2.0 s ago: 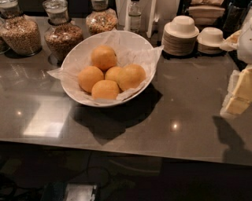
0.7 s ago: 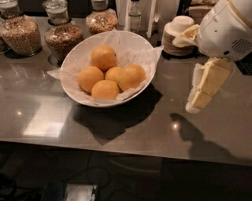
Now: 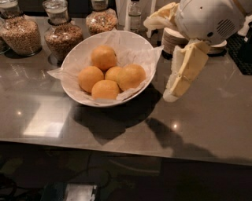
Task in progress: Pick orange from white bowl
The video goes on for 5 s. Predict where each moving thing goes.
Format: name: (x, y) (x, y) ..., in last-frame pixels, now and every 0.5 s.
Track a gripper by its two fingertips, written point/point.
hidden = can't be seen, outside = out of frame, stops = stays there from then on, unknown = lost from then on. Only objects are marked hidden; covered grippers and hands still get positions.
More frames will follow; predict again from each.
robot gripper: (167, 98)/(144, 24) (162, 95)/(140, 23) (146, 84)/(129, 18) (138, 81)/(126, 30) (134, 85)/(129, 44) (132, 85)/(129, 46) (129, 84)/(131, 50) (124, 86)/(133, 53) (118, 90)/(135, 55) stops

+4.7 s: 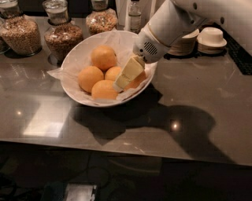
orange: (132, 78) (132, 78) (132, 78) (132, 78) (132, 78) (132, 78) (132, 78) (132, 78) (132, 77) (132, 72) (135, 60)
robot gripper: (117, 90)/(134, 55) (117, 90)/(134, 55) (116, 90)/(134, 56) (115, 91)/(133, 57) (115, 91)/(133, 59) (114, 92)/(134, 61) (116, 91)/(135, 65) (119, 90)/(136, 68) (119, 88)/(136, 67) (119, 82)/(135, 61) (122, 68)/(135, 48)

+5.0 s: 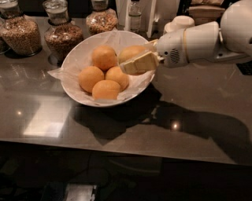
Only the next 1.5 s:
orange: (135, 60) (156, 52) (184, 57) (206, 65)
robot gripper: (122, 68)/(135, 48) (143, 65)/(153, 37) (169, 74)/(179, 39) (188, 84)/(198, 44)

